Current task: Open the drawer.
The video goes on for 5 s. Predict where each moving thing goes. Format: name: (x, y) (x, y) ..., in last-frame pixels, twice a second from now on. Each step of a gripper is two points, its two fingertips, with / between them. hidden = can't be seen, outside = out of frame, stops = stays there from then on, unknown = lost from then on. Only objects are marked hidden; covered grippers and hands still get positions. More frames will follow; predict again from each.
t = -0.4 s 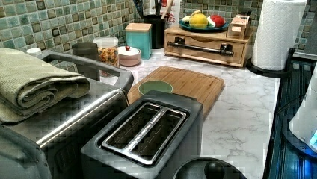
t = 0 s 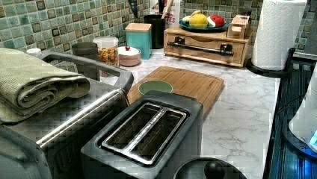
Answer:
black robot gripper: (136, 18)/(161, 13) (146, 23)/(165, 16) (157, 28)/(169, 19) (167, 27)/(177, 16) (175, 31)/(186, 22) (186, 43)/(192, 31) (185, 51)/(193, 40) (181, 54)/(192, 44) (188, 66)/(197, 55) (189, 67)/(199, 57) (182, 70)/(194, 61)

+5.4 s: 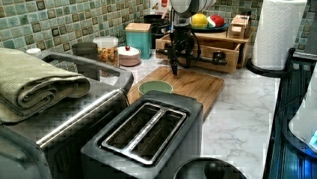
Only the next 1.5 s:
wooden drawer with black handle: (201, 51) (198, 53) (196, 55) (194, 57)
black robot gripper: (175, 75)/(188, 67) (171, 78)/(185, 70) (167, 81)/(181, 73) (164, 83)/(178, 76)

